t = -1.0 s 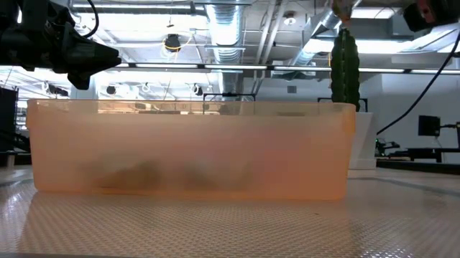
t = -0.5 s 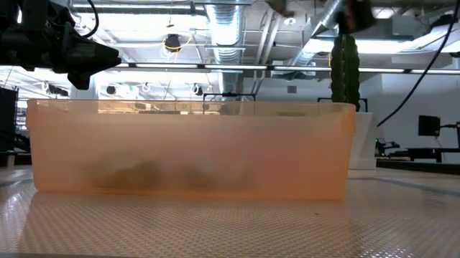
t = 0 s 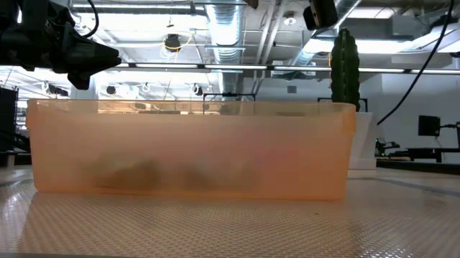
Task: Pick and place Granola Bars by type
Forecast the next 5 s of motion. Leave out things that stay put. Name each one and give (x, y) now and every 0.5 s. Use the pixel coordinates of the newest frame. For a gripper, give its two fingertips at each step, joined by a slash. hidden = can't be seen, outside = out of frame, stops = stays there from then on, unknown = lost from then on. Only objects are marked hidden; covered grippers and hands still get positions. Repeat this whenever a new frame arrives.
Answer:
wrapped granola bar: (252, 1) (270, 32) (295, 112) (304, 154) (304, 170) (303, 179) stops
robot's right gripper: outside (260, 38)/(260, 38) (269, 107)/(270, 107) (279, 132)/(279, 132) (276, 129)/(285, 136) (254, 56)/(260, 66) (332, 24)/(330, 33) (366, 38)/(362, 44) (384, 58)/(379, 62) (419, 44)/(407, 51) (434, 23)/(418, 31)

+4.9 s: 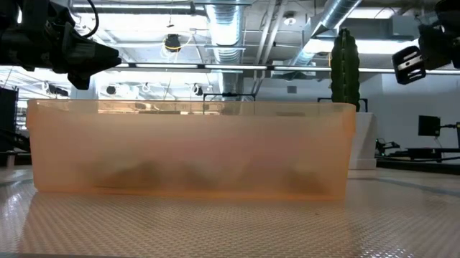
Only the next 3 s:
robot's right gripper: (438, 22)/(422, 30) (404, 42)/(393, 50) (400, 45)/(391, 54) stops

